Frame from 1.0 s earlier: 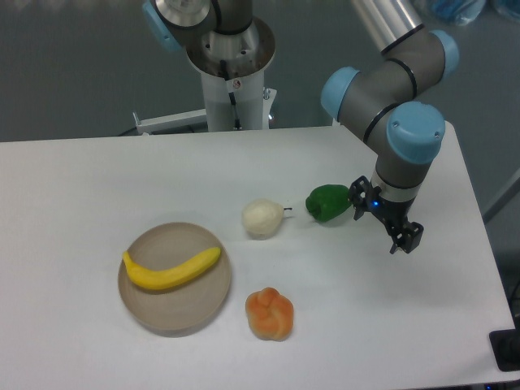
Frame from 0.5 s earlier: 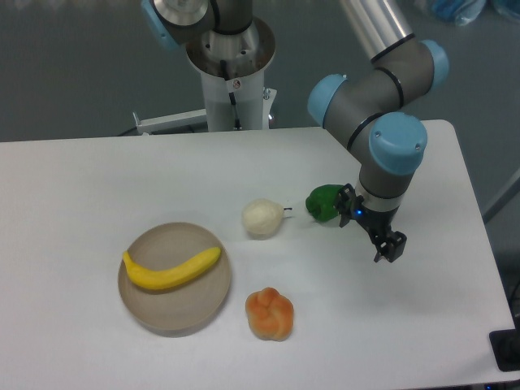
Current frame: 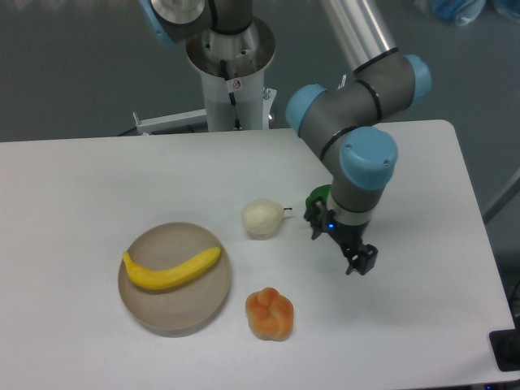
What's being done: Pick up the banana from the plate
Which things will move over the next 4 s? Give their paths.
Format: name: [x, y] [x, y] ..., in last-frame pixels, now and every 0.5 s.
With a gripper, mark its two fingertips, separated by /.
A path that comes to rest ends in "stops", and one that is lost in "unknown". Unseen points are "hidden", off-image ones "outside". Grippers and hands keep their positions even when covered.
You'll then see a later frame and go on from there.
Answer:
yellow banana: [171, 273] [171, 273] [171, 273] [170, 275] [176, 284] [205, 288] [267, 271] [329, 254] [364, 245]
gripper: [350, 271]/[318, 239] [260, 277]/[230, 245] [211, 283]/[185, 250] [196, 283]/[180, 265] [193, 282]/[184, 273] [238, 284]/[227, 274] [335, 258]/[324, 248] [391, 242]/[380, 232] unknown

